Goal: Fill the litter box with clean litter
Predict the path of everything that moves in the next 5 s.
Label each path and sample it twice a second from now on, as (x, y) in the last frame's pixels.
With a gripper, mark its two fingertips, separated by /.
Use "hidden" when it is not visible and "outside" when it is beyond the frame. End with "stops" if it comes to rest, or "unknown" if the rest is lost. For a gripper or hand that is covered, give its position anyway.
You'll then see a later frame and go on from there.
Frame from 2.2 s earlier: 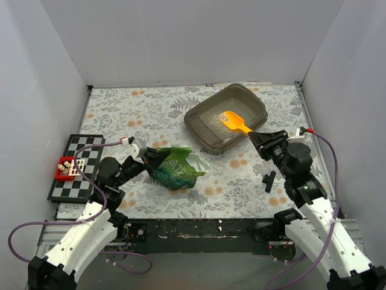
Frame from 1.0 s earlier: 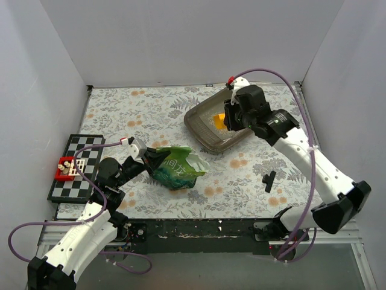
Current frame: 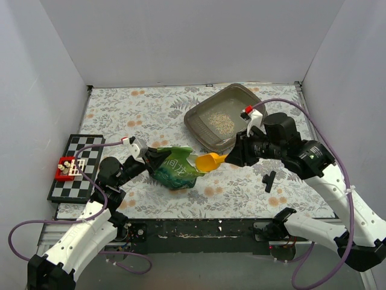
yellow plastic scoop: (212, 161) (200, 162) (194, 162) (188, 168) (182, 170) (180, 170) (181, 169) (182, 167) (183, 166) (187, 165) (194, 166)
robot's right gripper: (226, 159)/(229, 157) (207, 159)/(211, 159) (196, 159)/(200, 159) (193, 170)/(196, 171) (192, 173)/(193, 174) (190, 171)/(190, 172) (192, 171)/(193, 172) (195, 170)/(195, 171) (192, 167)/(193, 168) (197, 166)/(198, 168) (210, 170)/(210, 171)

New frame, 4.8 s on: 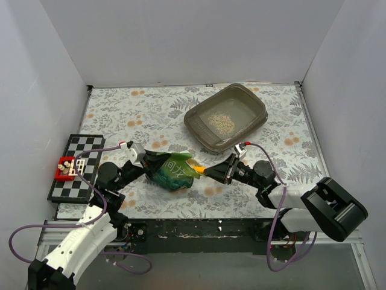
green litter bag: (174, 172) (175, 172) (176, 173) (176, 175) (177, 176) (180, 177) (182, 177) (182, 177) (182, 177) (182, 176) (180, 173)
yellow plastic scoop: (191, 166) (198, 166) (204, 167) (207, 170) (210, 174) (213, 174) (217, 172) (222, 175) (220, 175) (219, 173) (218, 169)
robot's left gripper: (171, 154)/(171, 155) (171, 154)/(171, 155) (171, 155)/(171, 156) (172, 157)/(172, 157) (173, 158)/(174, 159) (175, 158)/(175, 159) (186, 164)/(186, 165) (186, 162)/(186, 163) (184, 162)/(184, 163) (181, 160)/(181, 161) (171, 154)/(172, 155)
robot's right gripper: (204, 170)/(204, 171) (217, 170)/(216, 171) (221, 173)/(221, 173) (225, 178)/(225, 179) (230, 179)/(230, 181) (232, 178)/(233, 179) (236, 177)/(237, 179) (243, 182)/(244, 184) stops

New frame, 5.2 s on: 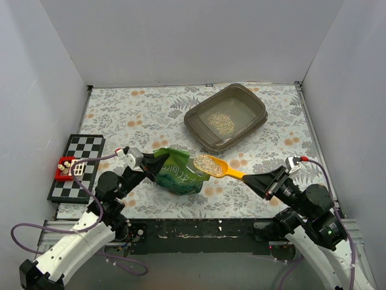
green litter bag: (179, 172) (180, 172) (180, 170) (179, 164) (179, 159) (180, 156) (181, 154) (180, 157) (180, 161) (180, 163) (176, 165)
yellow plastic scoop: (217, 167) (221, 130) (228, 118) (237, 112) hidden hidden (221, 130) (215, 140) (206, 149) (197, 157) (187, 163)
robot's left gripper: (168, 152)/(169, 153) (166, 151)/(167, 152) (165, 151)/(166, 152) (164, 142)/(165, 143) (166, 136)/(167, 137) (172, 130)/(173, 130) (173, 129)/(174, 130) (171, 140)/(172, 141) (172, 146)/(173, 147) (172, 146)/(173, 147) (174, 150)/(175, 151)
robot's right gripper: (243, 176)/(243, 178) (243, 146)/(243, 147) (241, 129)/(243, 131) (242, 118)/(246, 120) (243, 112)/(248, 112) (244, 106)/(250, 105) (237, 123)/(241, 121) (233, 137)/(237, 136) (216, 143)/(220, 142) (202, 153)/(205, 153) (195, 165)/(197, 165)

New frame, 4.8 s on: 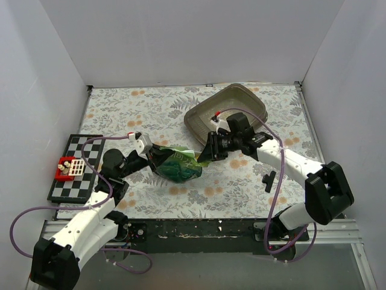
yellow plastic scoop: (192, 162) (180, 164) (180, 164) (186, 165) (193, 165) (201, 166) (206, 168) (209, 169) (210, 171) (212, 174) (214, 172)
robot's left gripper: (174, 149)/(174, 150) (173, 150)/(174, 151) (172, 148)/(173, 149) (173, 148)/(173, 149) (173, 148)/(174, 149) (181, 153)/(182, 154) (184, 155)/(184, 156) (185, 156)/(185, 157) (185, 158)/(186, 159) (183, 157)/(184, 157) (180, 154)/(180, 155)
robot's right gripper: (198, 161)/(201, 161) (191, 166)/(192, 167) (190, 166)/(191, 166) (197, 168)/(198, 168) (208, 170)/(208, 171) (219, 173)/(219, 173) (224, 174)/(224, 175) (227, 178)/(227, 179) (228, 182)/(229, 183) (231, 184)/(232, 186) (235, 184)/(235, 186)

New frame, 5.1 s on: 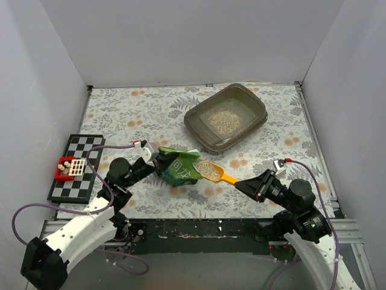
green litter bag: (180, 166) (180, 166) (179, 165) (179, 165) (180, 165) (180, 165) (180, 164) (180, 163) (176, 160) (170, 158) (171, 162)
yellow plastic scoop: (214, 172) (216, 165) (218, 157) (226, 129) (233, 104) hidden hidden hidden hidden (263, 161) hidden
robot's left gripper: (179, 153)/(179, 154) (173, 151)/(173, 151) (168, 148)/(169, 149) (168, 147)/(169, 148) (168, 148)/(169, 148) (169, 148)/(169, 148) (169, 147)/(170, 148) (169, 146)/(170, 146) (162, 141)/(163, 142) (152, 140)/(153, 140) (160, 148)/(161, 149)
robot's right gripper: (235, 183)/(236, 185) (239, 184)/(239, 185) (242, 175)/(242, 176) (246, 142)/(245, 143) (245, 123)/(245, 125) (237, 117)/(241, 120) (239, 112)/(244, 112) (237, 118)/(242, 116) (254, 129)/(260, 129) (264, 170)/(269, 172) (271, 155)/(275, 158)

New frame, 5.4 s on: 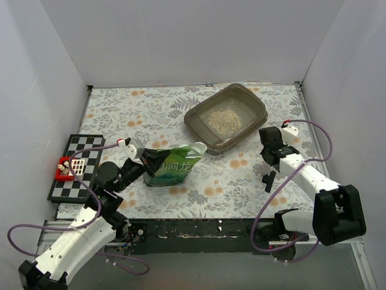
green litter bag: (173, 165) (175, 167) (180, 172) (195, 172) (205, 173) (205, 175) stops
yellow plastic scoop: hidden (281, 151) (284, 157) (275, 147) (276, 147) (276, 147) (276, 147) (275, 146) stops
robot's left gripper: (170, 151)/(171, 152) (177, 152)/(177, 153) (184, 164)/(185, 165) (200, 156)/(200, 157) (198, 155)/(198, 156) (192, 155)/(192, 156) (189, 160)/(189, 161) stops
robot's right gripper: (270, 152)/(274, 155) (260, 143)/(272, 148) (245, 136)/(256, 134) (247, 148)/(258, 144) (243, 163)/(253, 155) (235, 172)/(245, 159) (235, 177)/(243, 160) (232, 178)/(239, 162) (227, 177)/(232, 160) (225, 176)/(228, 161) (224, 174)/(225, 163)

